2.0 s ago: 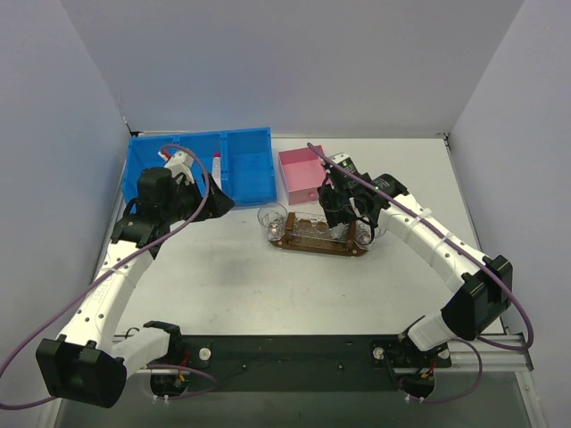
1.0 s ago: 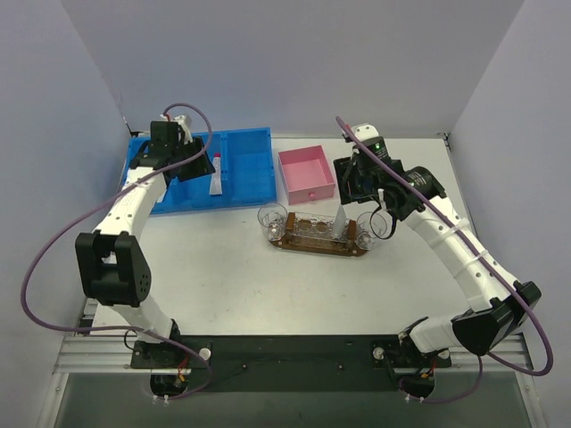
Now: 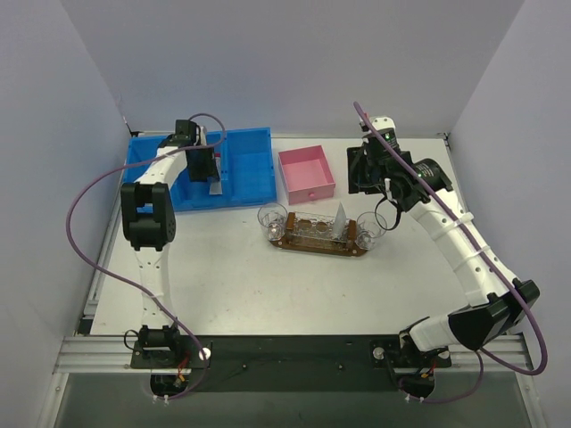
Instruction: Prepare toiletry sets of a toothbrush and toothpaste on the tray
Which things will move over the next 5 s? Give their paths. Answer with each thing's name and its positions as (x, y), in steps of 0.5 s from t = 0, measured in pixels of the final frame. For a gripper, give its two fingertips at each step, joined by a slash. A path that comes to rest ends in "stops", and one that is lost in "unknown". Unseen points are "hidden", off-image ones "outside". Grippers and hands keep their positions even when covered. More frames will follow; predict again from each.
white toothpaste tube with red cap: (216, 175) (216, 174) (217, 176) (214, 164) (212, 162) (204, 175) (204, 196) (214, 200) (215, 201) (223, 208) (249, 225)
robot's left gripper: (207, 181)/(218, 178) (212, 181)/(215, 180) (214, 181)/(214, 181) (210, 171)/(210, 171) (209, 172)/(209, 172) (199, 177)/(199, 177) (202, 218)/(202, 218) (214, 212)/(214, 212) (216, 213)/(216, 213) (214, 218)/(220, 206) (212, 212)/(225, 208)
robot's right gripper: (354, 182)/(377, 180) (351, 184)/(374, 183) (349, 185)/(372, 184) (342, 178)/(363, 178) (326, 175)/(347, 173) (295, 190)/(314, 183) (247, 218)/(262, 214) (230, 221)/(241, 221) (227, 221)/(232, 221) (230, 223)/(233, 223) (257, 236)/(259, 235)

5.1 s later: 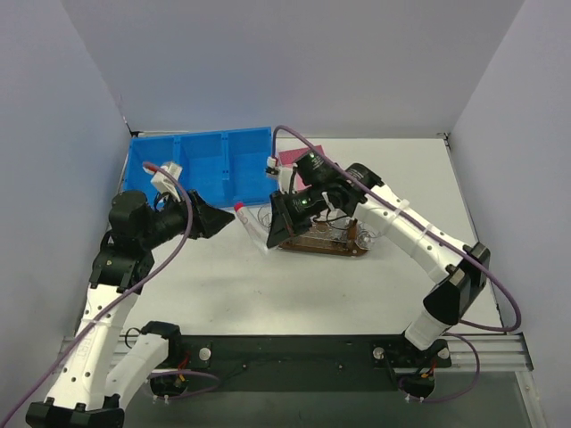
white toothpaste tube with red cap: (252, 227) (292, 263) (297, 280) (295, 282) (293, 284) (292, 274) (291, 264) (290, 257) (304, 246) (325, 209) (326, 210)
robot's left gripper: (219, 213)/(233, 214) (274, 240)/(281, 262) (293, 259)/(294, 287) (296, 266)/(295, 295) (296, 276)/(295, 291) (288, 260)/(291, 269) (291, 255)/(294, 260) (291, 256)/(294, 261) (271, 231)/(287, 246) (226, 202)/(248, 201) (213, 203)/(236, 200)
robot's right gripper: (268, 245)/(270, 245) (309, 276)/(311, 276) (317, 295)/(319, 294) (313, 293)/(315, 293) (310, 287)/(312, 287) (304, 254)/(317, 253) (301, 240)/(316, 239) (301, 239)/(304, 239) (310, 233)/(314, 232) (333, 190)/(337, 189) (329, 193)/(332, 192)

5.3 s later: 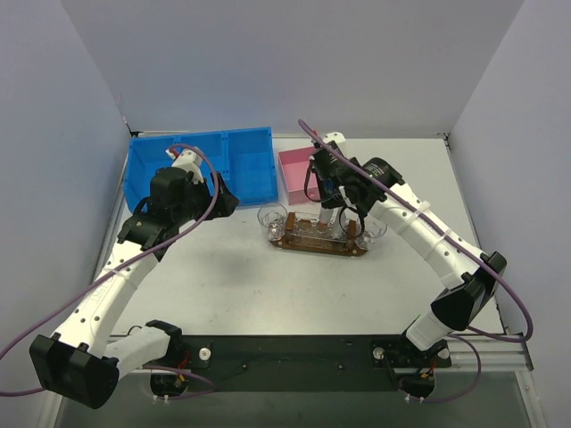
white toothpaste tube with red cap: (327, 211) (325, 214) (323, 215) (323, 215) (326, 216) (327, 216) (325, 216) (323, 219) (321, 222) stops
robot's right gripper: (328, 199)/(331, 198) (326, 202)/(329, 202) (324, 203)/(328, 202) (324, 203)/(328, 202) (327, 205)/(331, 204) (328, 205)/(332, 204) (326, 204)/(330, 203) (325, 208)/(328, 207) (321, 211)/(324, 210) (320, 212)/(323, 211) (316, 214)/(328, 211)

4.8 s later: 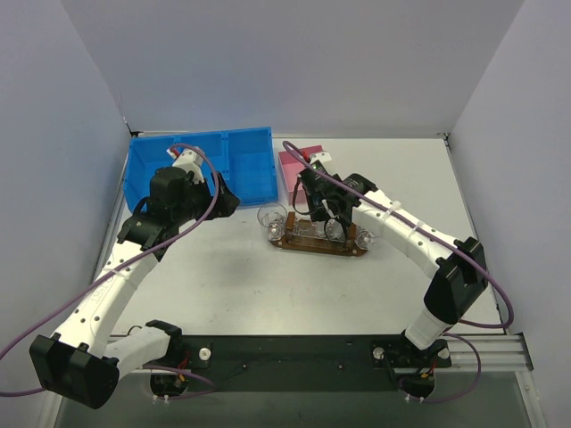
robot's left gripper: (215, 202)/(238, 200) (215, 202)/(238, 200) (186, 189)/(210, 185) (142, 180)/(157, 174) (150, 169)/(158, 169) (158, 169)/(164, 170) (163, 180)/(167, 181) (163, 181)/(166, 181) (162, 183)/(166, 183) stops
robot's right gripper: (318, 214)/(327, 212) (313, 212)/(329, 208) (311, 197)/(330, 193) (342, 174)/(363, 173) (365, 161)/(386, 162) (368, 161)/(387, 163) (364, 156)/(383, 159) (361, 154)/(380, 157) stops

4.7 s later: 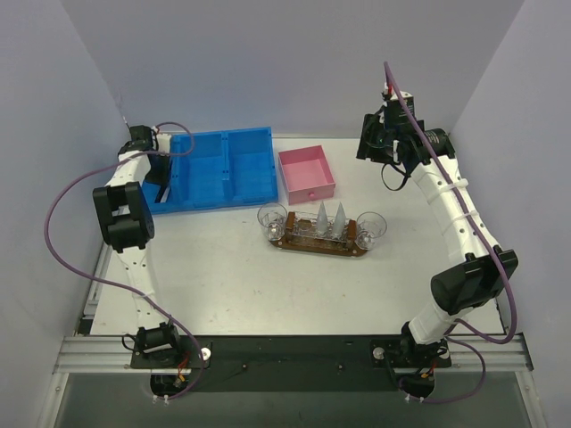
black toothbrush: (164, 182) (160, 175) (159, 162) (232, 176) (266, 204) (276, 223) (273, 225) (274, 224) (274, 224) (274, 224) (285, 221)
robot's left gripper: (163, 185)/(165, 185) (160, 181)/(162, 181) (155, 164)/(157, 164) (227, 174)/(229, 175) (264, 212)/(266, 214) (273, 228)/(275, 229) (270, 229)/(271, 230) (270, 229)/(271, 230) (269, 229)/(270, 230) (268, 230)/(269, 231) (262, 224)/(272, 231)
robot's right gripper: (360, 153)/(379, 156) (359, 153)/(378, 156) (349, 155)/(367, 158) (311, 168)/(327, 171) (294, 177)/(311, 182) (283, 187)/(298, 192) (288, 188)/(301, 193) (288, 192)/(298, 196) (286, 195)/(295, 198) (285, 199)/(290, 201) (292, 195)/(297, 196)

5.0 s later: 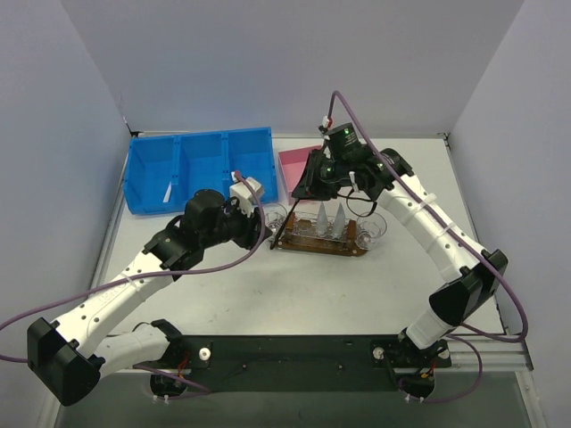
black toothbrush: (285, 221) (312, 203) (311, 201) (309, 200) (306, 203) stops
robot's left gripper: (262, 223)/(272, 231) (245, 211)/(261, 217) (230, 206)/(247, 209) stops
robot's right gripper: (294, 194)/(299, 196) (319, 181)/(324, 181) (311, 184)/(317, 183) (306, 186)/(311, 185) (302, 192)/(307, 190) (299, 194)/(304, 193) stops

